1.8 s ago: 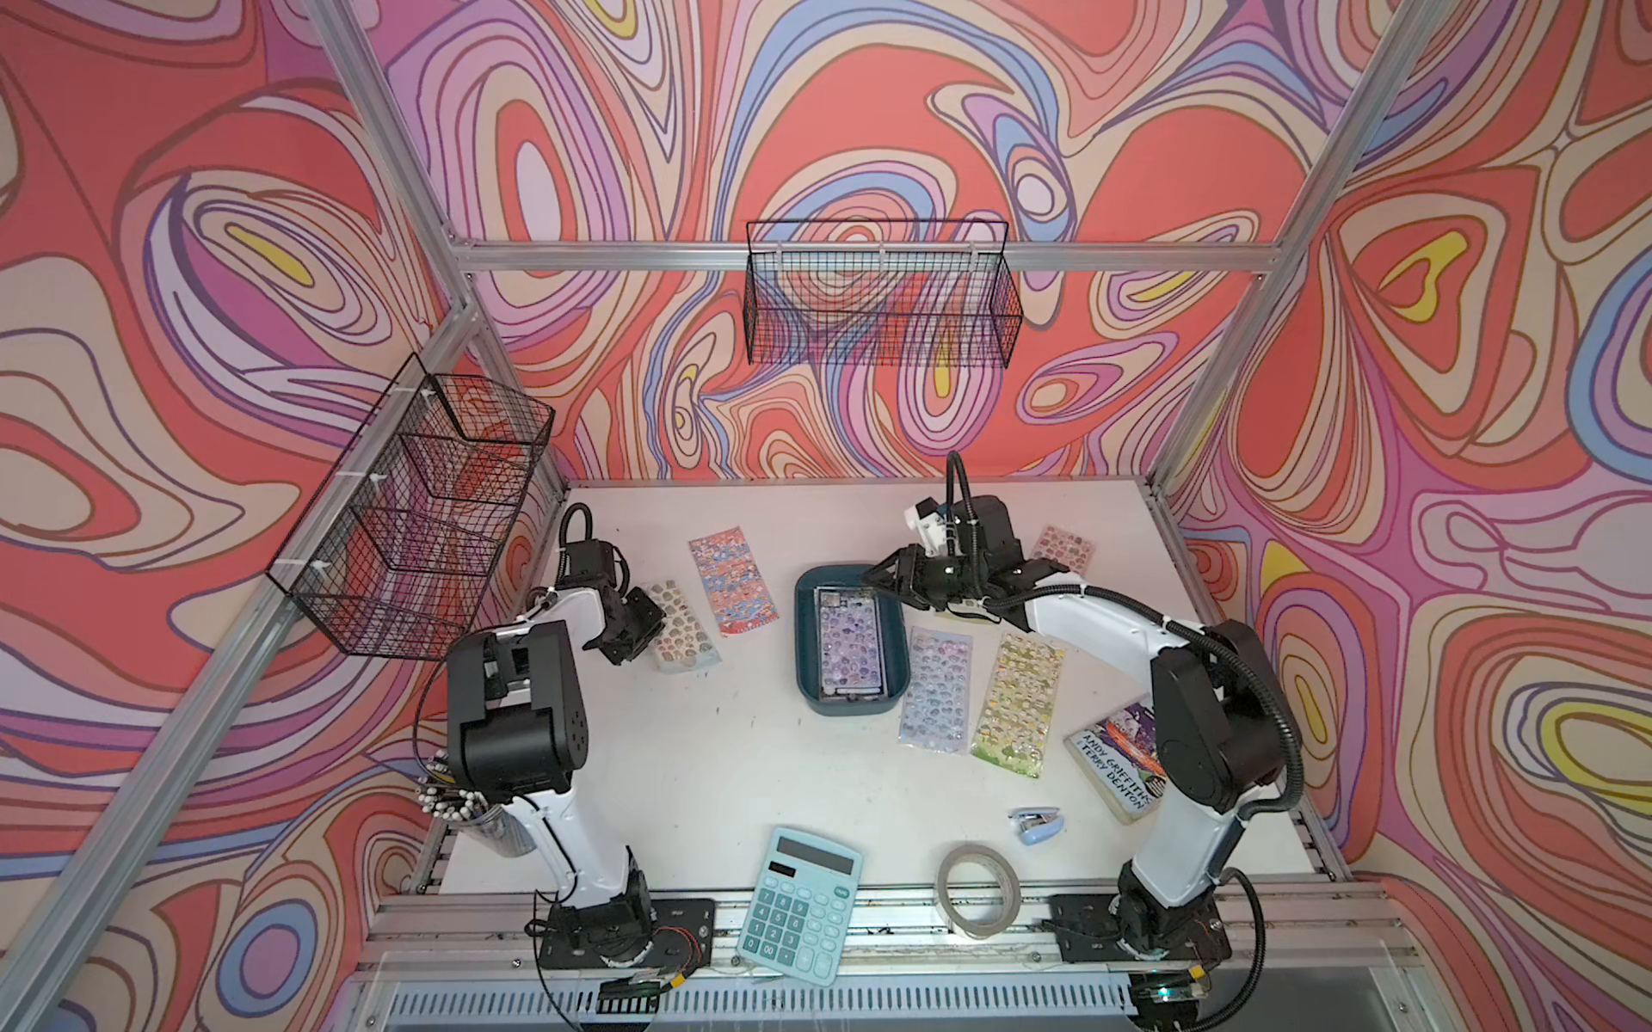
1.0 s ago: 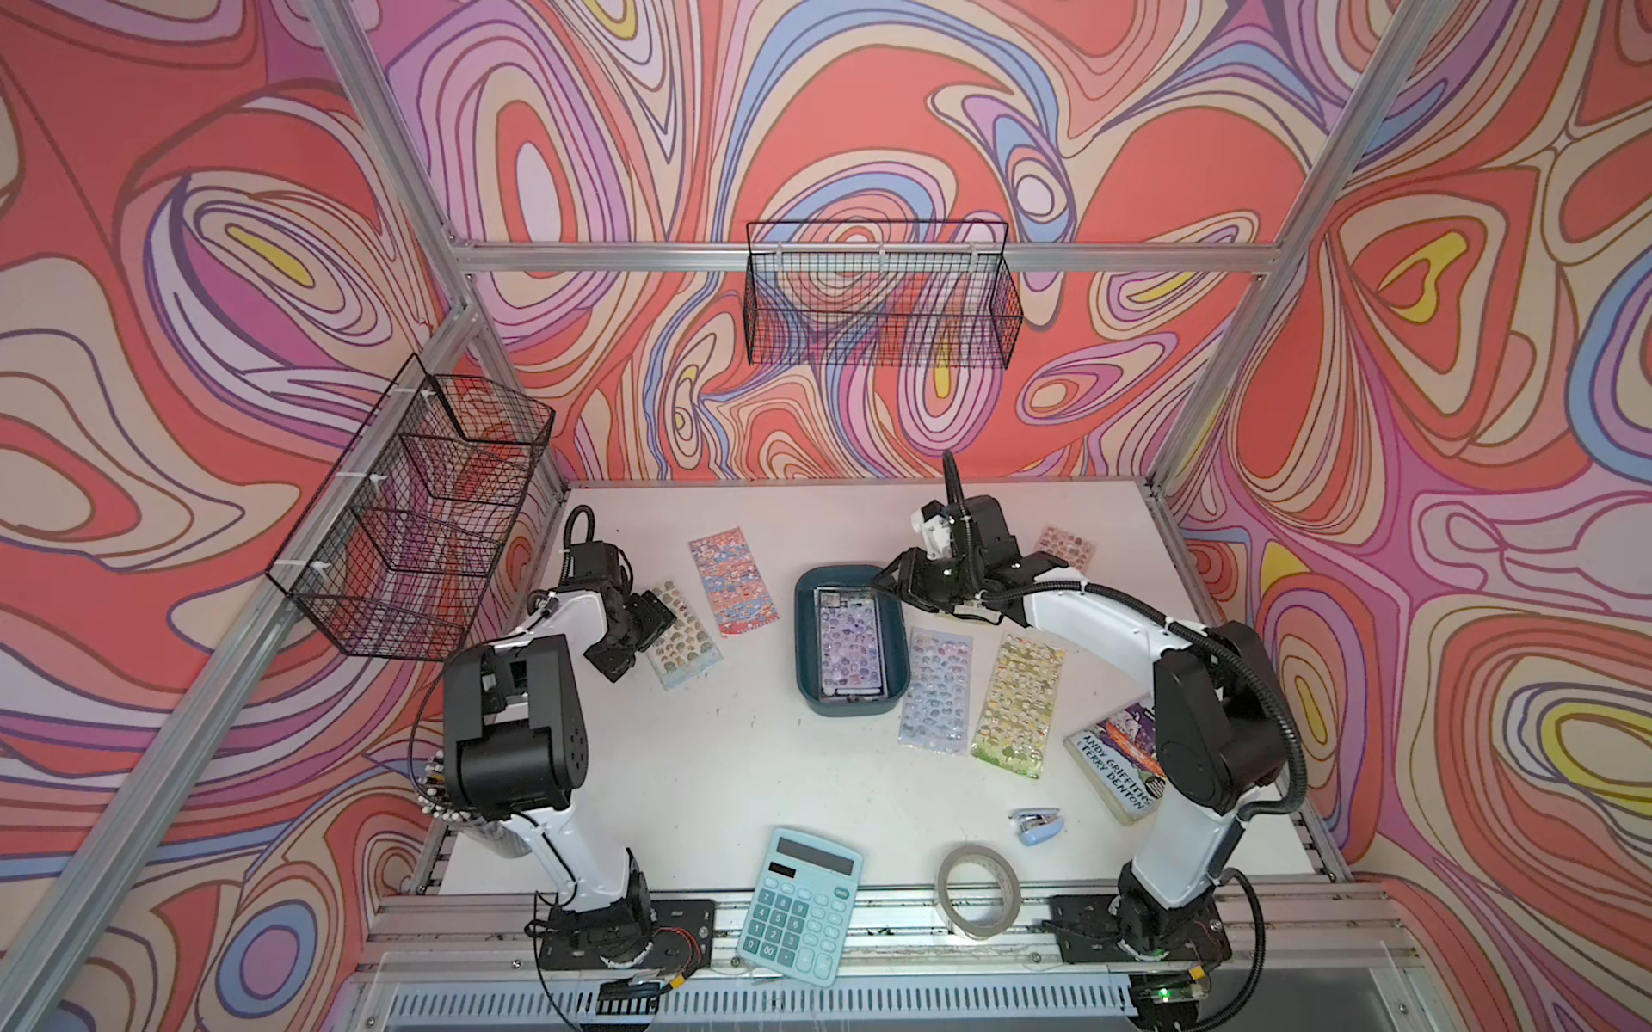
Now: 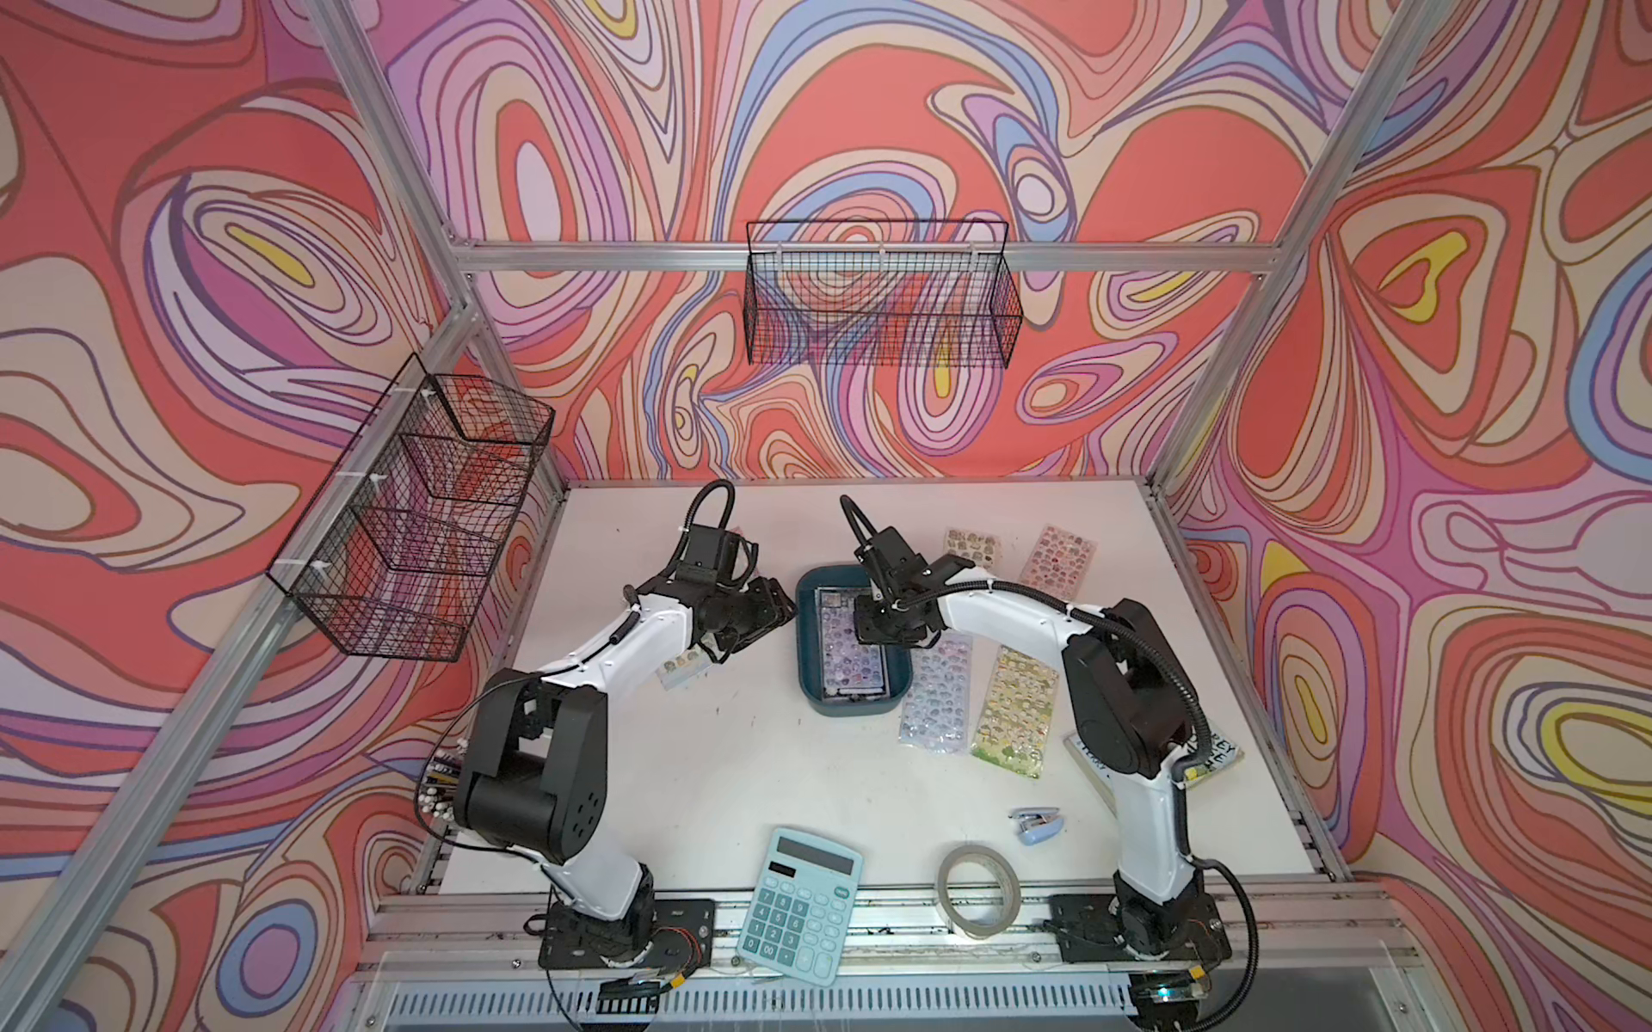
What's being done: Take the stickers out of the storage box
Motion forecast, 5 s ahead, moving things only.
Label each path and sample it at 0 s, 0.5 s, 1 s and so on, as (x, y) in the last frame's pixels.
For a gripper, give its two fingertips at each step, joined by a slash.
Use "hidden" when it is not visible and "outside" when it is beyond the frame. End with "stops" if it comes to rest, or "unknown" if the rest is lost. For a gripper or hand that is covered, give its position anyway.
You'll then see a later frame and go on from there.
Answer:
robot's left gripper: (766, 630)/(796, 612) (803, 637)/(815, 630) (806, 638)/(814, 634) (806, 638)/(812, 635) (805, 640)/(811, 637) (806, 640)/(811, 638) (806, 640)/(812, 637) (807, 640)/(813, 637) (809, 639)/(814, 636) (803, 642)/(821, 634) (781, 636)/(829, 613)

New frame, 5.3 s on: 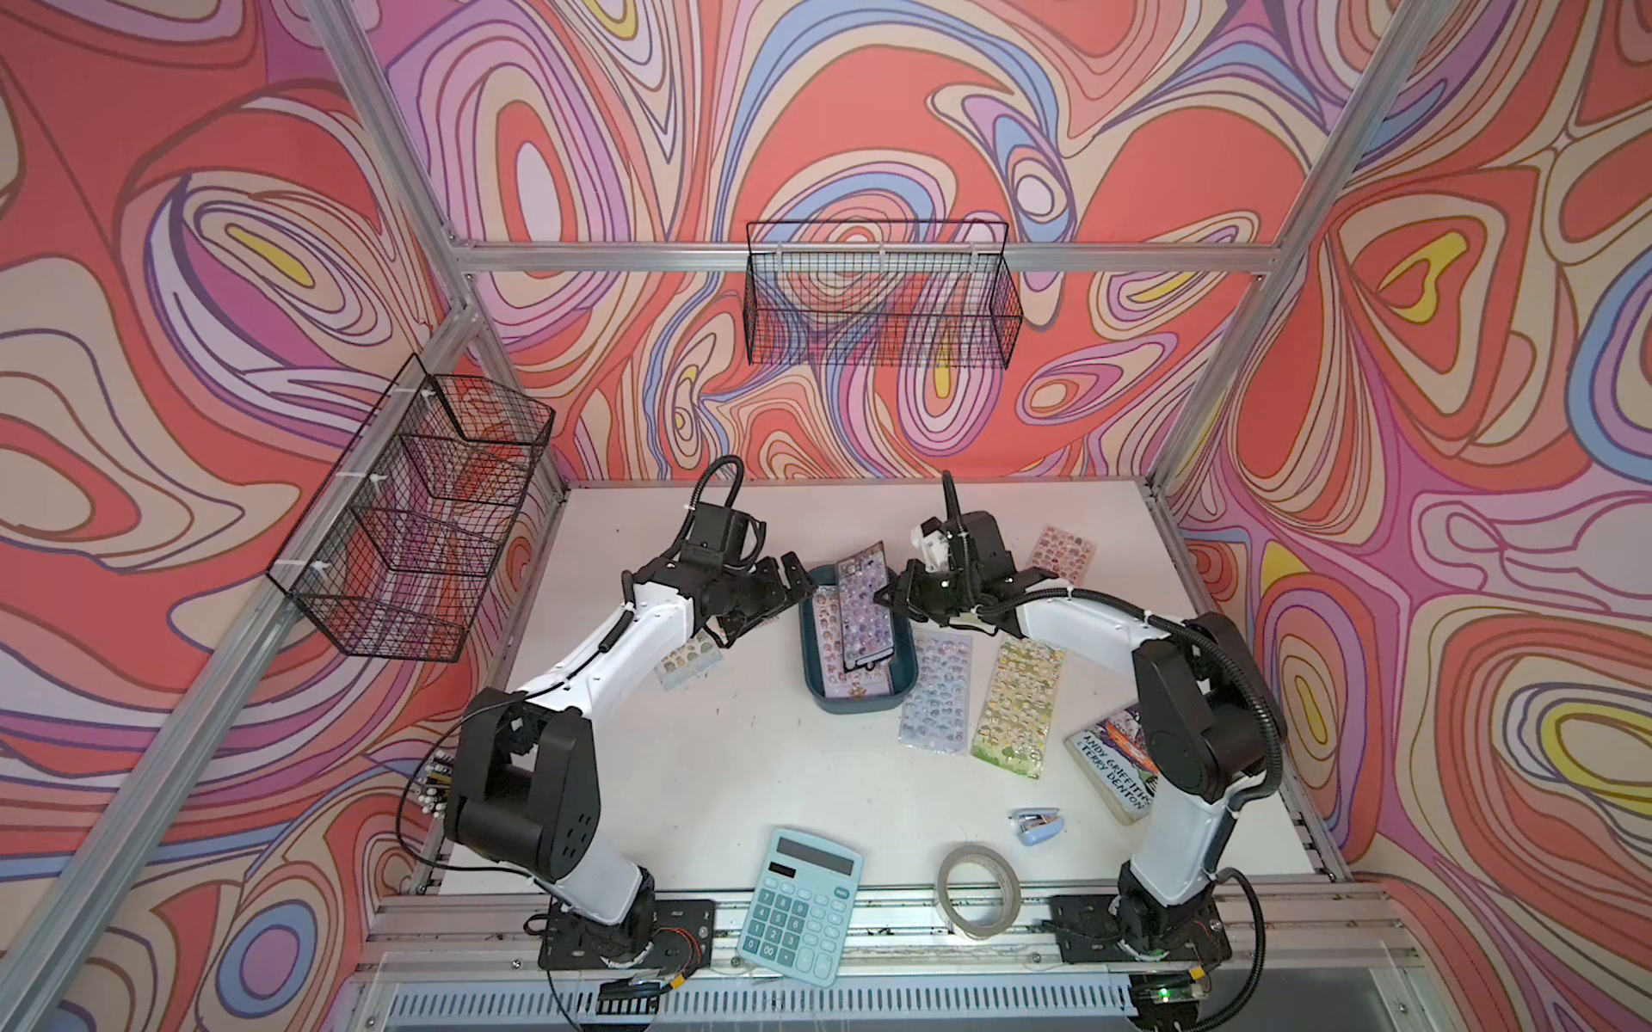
purple sticker sheet with black border: (865, 609) (849, 562) (845, 556) (841, 563) (800, 575) (757, 652) (752, 722) (756, 714) (771, 703) stops
robot's left gripper: (765, 615)/(814, 587) (806, 577)/(824, 558) (823, 552)/(826, 547) (821, 555)/(822, 555) (782, 552)/(783, 552) (728, 645)/(729, 645) (728, 719)/(728, 719) (736, 711)/(736, 710) (734, 699)/(752, 682) (699, 677)/(744, 646) (745, 662)/(782, 643)
robot's right gripper: (875, 598)/(875, 598) (865, 555)/(865, 555) (861, 548)/(861, 548) (860, 552)/(864, 561) (873, 563)/(883, 574) (896, 541)/(910, 549) (892, 552)/(906, 559) (891, 558)/(905, 566) (892, 571)/(907, 579) (847, 591)/(867, 592) (855, 621)/(885, 619)

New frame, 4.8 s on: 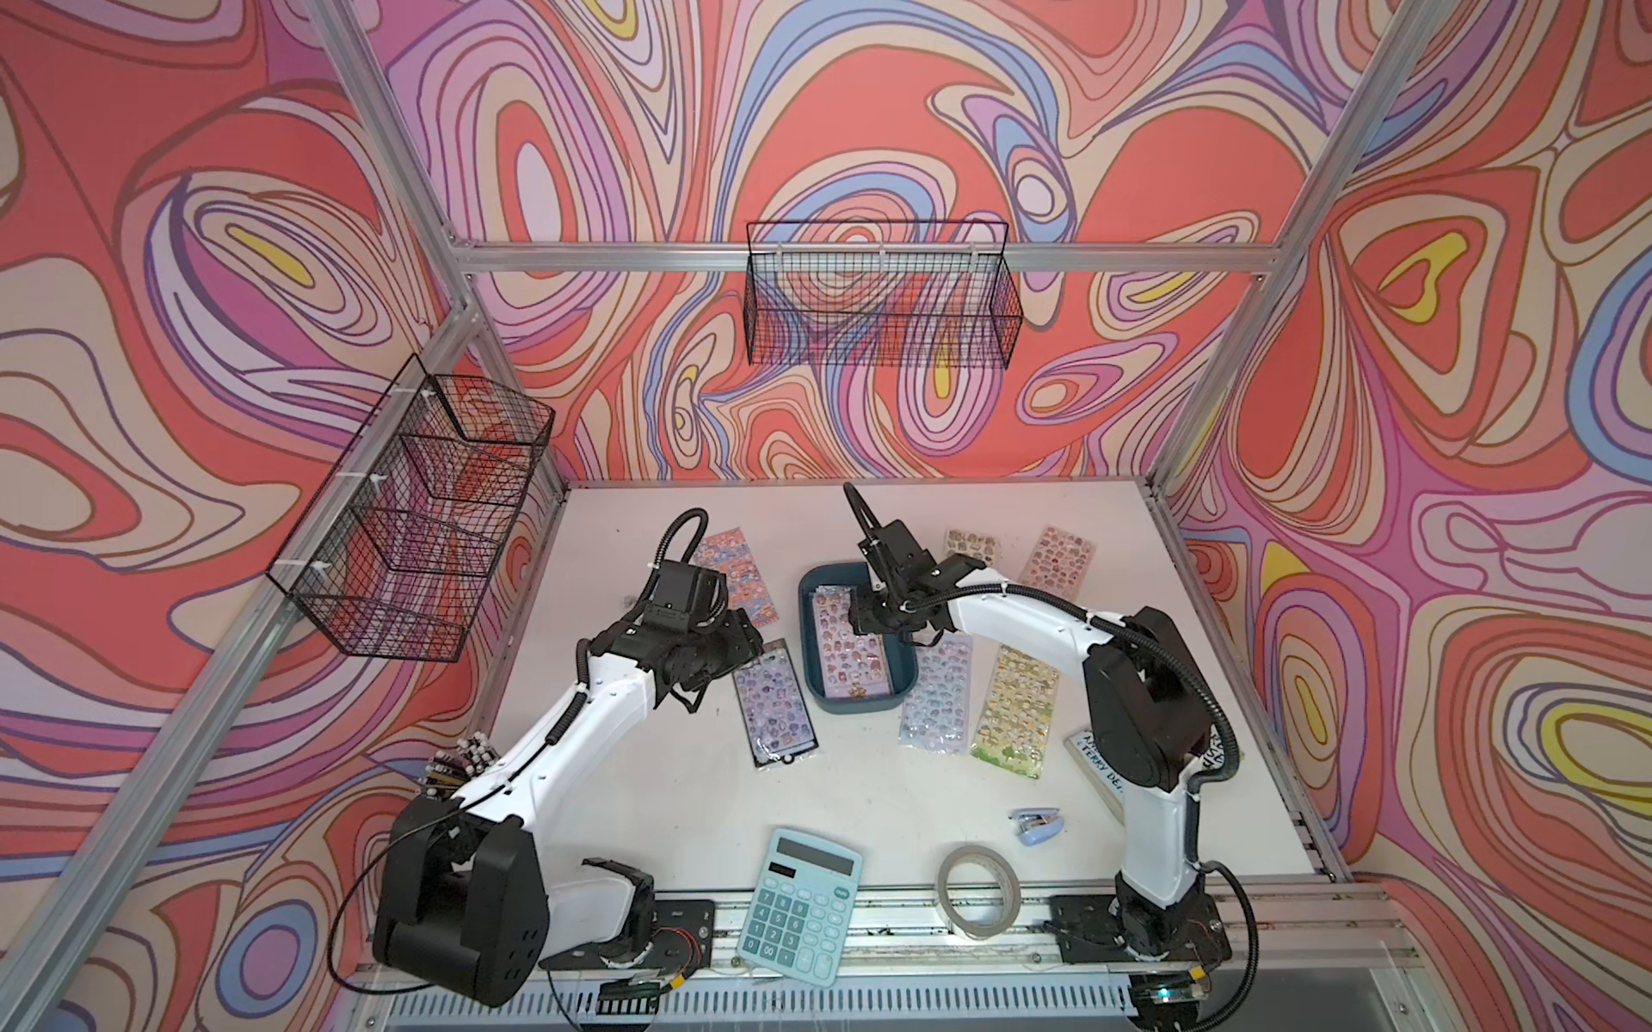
teal storage box: (857, 637) (857, 637) (851, 640) (847, 642) (849, 638) (860, 616) (870, 591) (862, 583) stops
pink sticker sheet: (852, 640) (852, 640) (843, 646) (835, 650) (833, 644) (842, 623) (856, 589) (866, 553) (860, 528) (813, 537) (805, 539)
yellow multicoloured sticker sheet: hidden hidden hidden hidden (848, 641) (857, 621) (865, 596) (857, 588) stops
robot's left gripper: (722, 660)/(759, 639) (776, 649)/(801, 638) (792, 659)/(816, 650) (794, 660)/(816, 651) (795, 662)/(815, 653) (811, 630)/(815, 629) (819, 596)/(832, 591) (778, 589)/(822, 568) (753, 573)/(796, 539) (773, 554)/(788, 533) (780, 537)/(785, 528)
robot's right gripper: (850, 618)/(879, 616) (855, 630)/(885, 627) (851, 644)/(880, 641) (832, 641)/(853, 640) (845, 633)/(845, 633) (849, 598)/(849, 598) (870, 572)/(870, 572) (876, 531)/(876, 531) (875, 506)/(875, 506) (839, 511)/(839, 511) (827, 514)/(827, 514)

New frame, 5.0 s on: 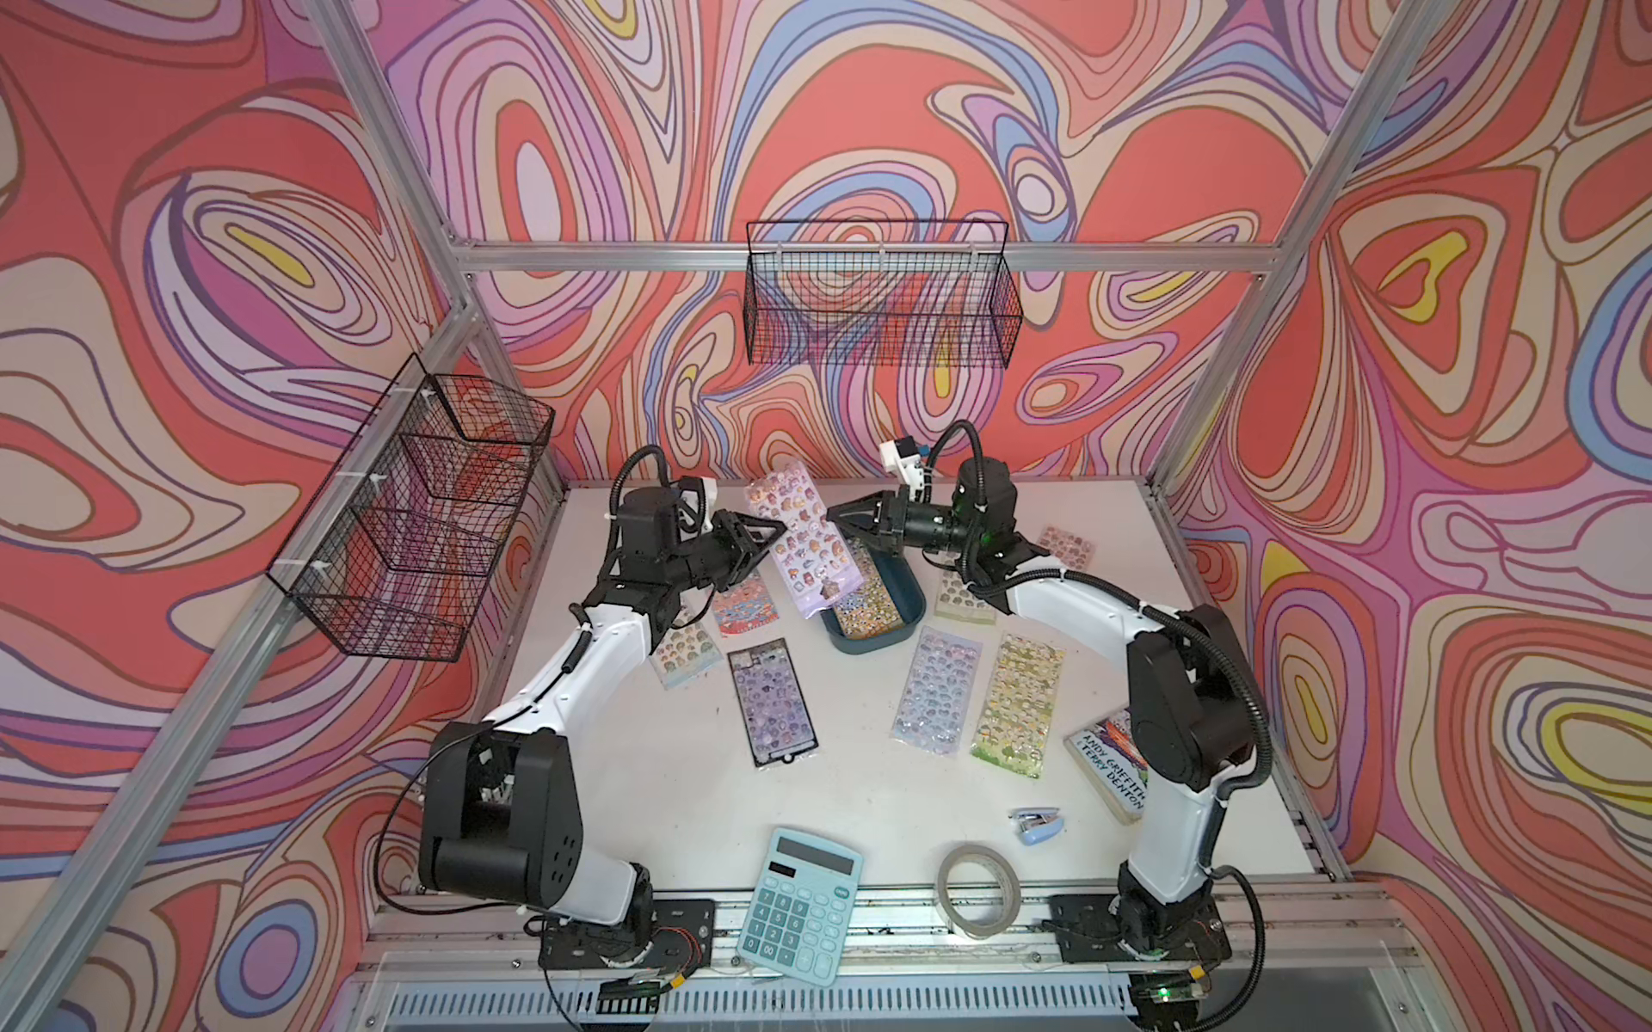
pink sticker sheet: (805, 539) (769, 547) (685, 604) (646, 715) (650, 719) (652, 716) (653, 715) (653, 715) (652, 715) (646, 716) (639, 711)
robot's left gripper: (780, 537)/(785, 528) (766, 527)/(766, 527) (649, 583)/(649, 583) (614, 695)/(615, 695) (617, 714)/(617, 714) (596, 711)/(615, 695) (590, 710)/(615, 689) (609, 698)/(630, 683) (601, 645)/(623, 630) (461, 649)/(527, 592) (496, 655)/(563, 599)
robot's right gripper: (827, 514)/(827, 514) (816, 536)/(824, 545) (863, 532)/(878, 536) (864, 546)/(879, 549) (865, 558)/(879, 561) (870, 562)/(884, 565) (870, 561)/(884, 564) (870, 568)/(878, 569) (736, 656)/(736, 656) (670, 735)/(670, 735) (664, 729)/(664, 729)

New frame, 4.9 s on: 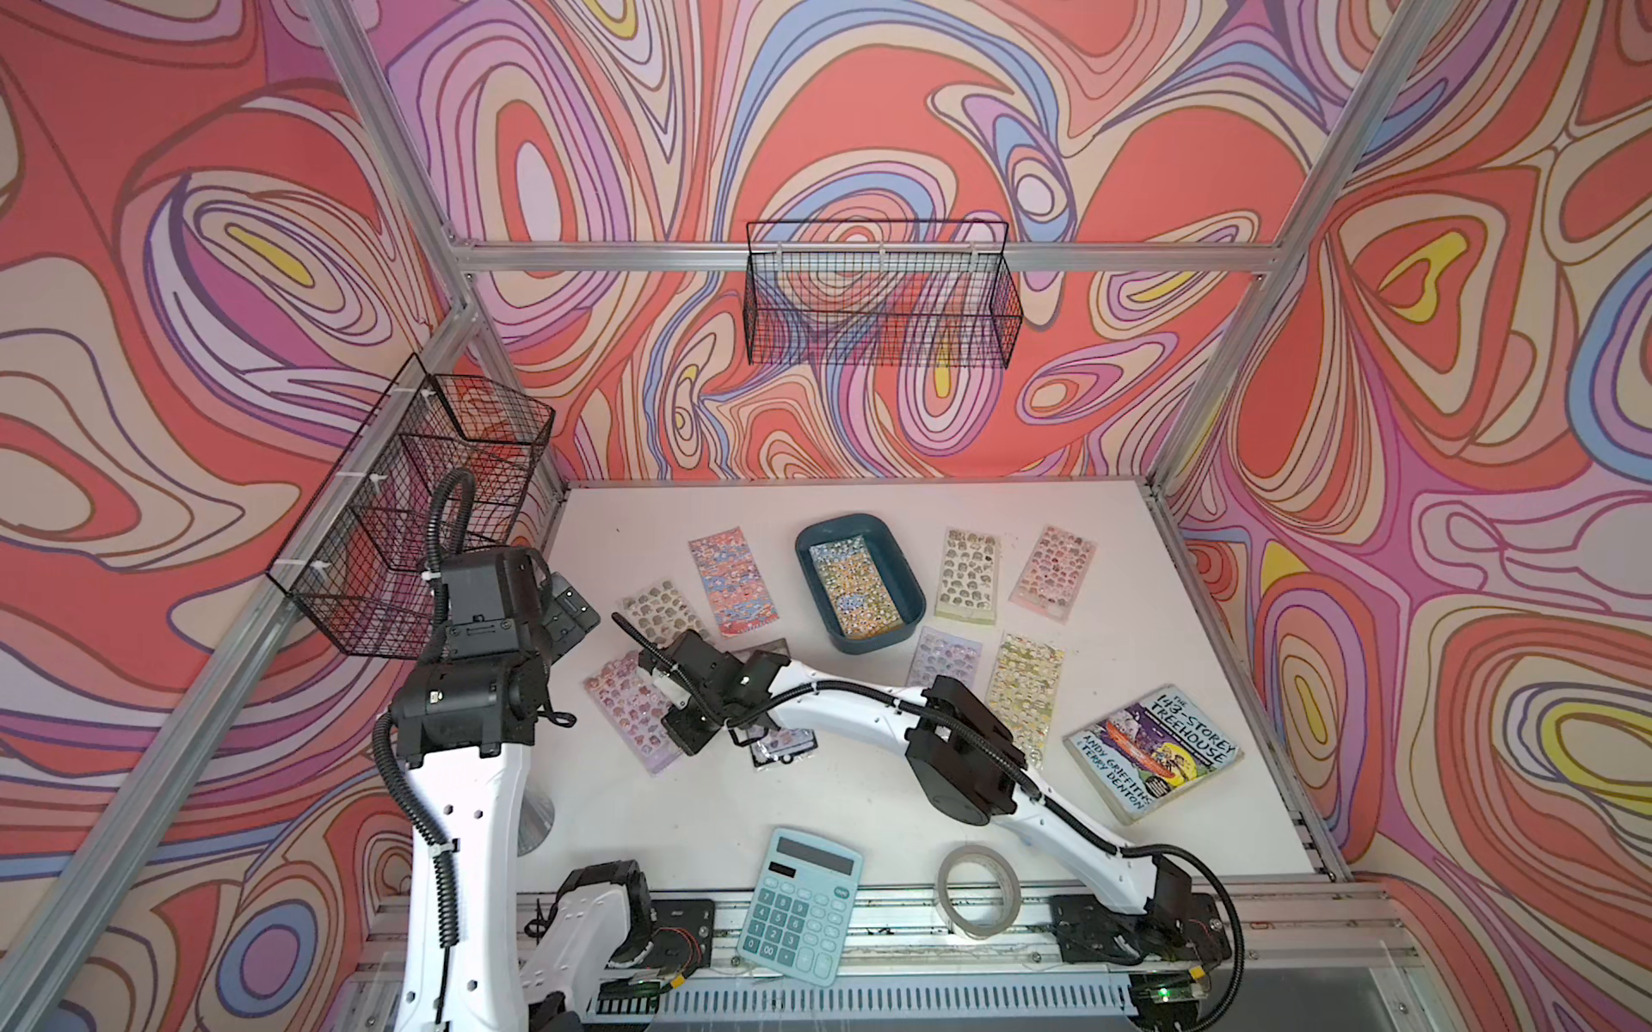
robot's left gripper: (494, 656)/(562, 601) (505, 653)/(572, 599) (536, 641)/(600, 590) (637, 648)/(696, 613) (745, 618)/(789, 603) (774, 616)/(815, 599) (792, 614)/(826, 598) (798, 610)/(822, 599) (804, 602)/(814, 598) (809, 585)/(814, 583) (805, 582)/(810, 580)
robot's right gripper: (675, 729)/(675, 729) (636, 754)/(636, 754) (697, 602)/(697, 602) (837, 591)/(837, 591) (871, 576)/(892, 573) (861, 580)/(879, 578) (849, 592)/(859, 593) (843, 590)/(850, 592) (856, 563)/(875, 565) (860, 583)/(880, 581) (846, 584)/(873, 584)

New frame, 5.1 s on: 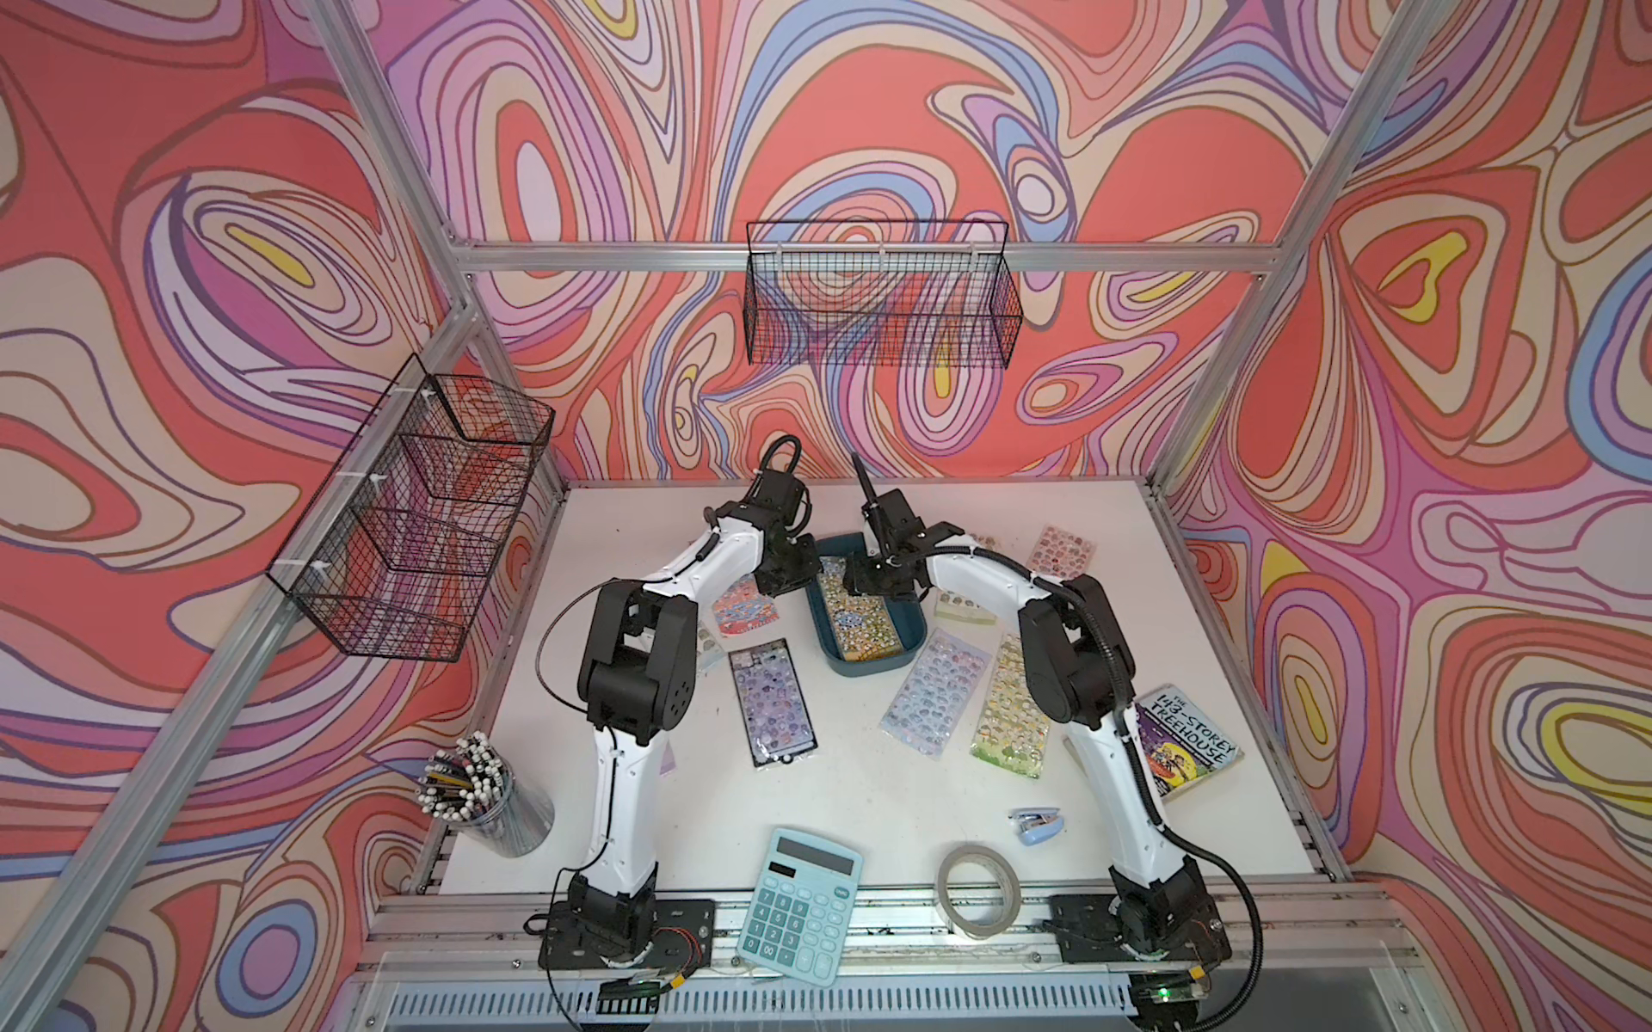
yellow multicoloured sticker sheet: (857, 609) (852, 609) (843, 617) (838, 622) (836, 622) stops
robot's left gripper: (805, 582)/(810, 580) (805, 582)/(810, 580) (796, 586)/(812, 580) (800, 588)/(807, 585) (799, 587)/(803, 585) (798, 587)/(804, 584) (784, 593)/(818, 576) (761, 571)/(801, 548) (795, 601)/(808, 594) (798, 630)/(814, 623) (808, 638)/(824, 630)
robot's right gripper: (846, 584)/(872, 584) (837, 585)/(863, 587) (822, 591)/(843, 596) (823, 593)/(843, 600) (830, 596)/(849, 603) (821, 605)/(839, 613) stops

